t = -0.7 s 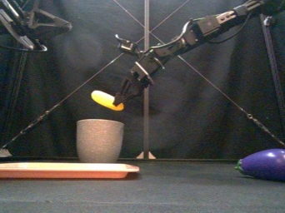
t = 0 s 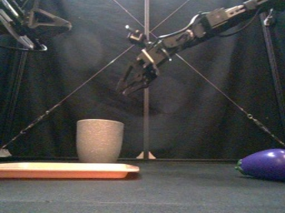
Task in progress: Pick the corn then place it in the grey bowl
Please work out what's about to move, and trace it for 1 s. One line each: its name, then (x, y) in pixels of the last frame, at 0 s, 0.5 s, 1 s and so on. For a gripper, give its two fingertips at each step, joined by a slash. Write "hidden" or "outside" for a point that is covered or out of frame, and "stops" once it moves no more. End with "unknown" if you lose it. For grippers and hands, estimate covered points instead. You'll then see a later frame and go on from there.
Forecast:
left gripper: (71, 26)/(71, 28) (69, 22)/(69, 25) (69, 19)/(69, 22)
right gripper: (117, 92)/(124, 95) (169, 43)/(170, 55) (211, 17)/(206, 33)

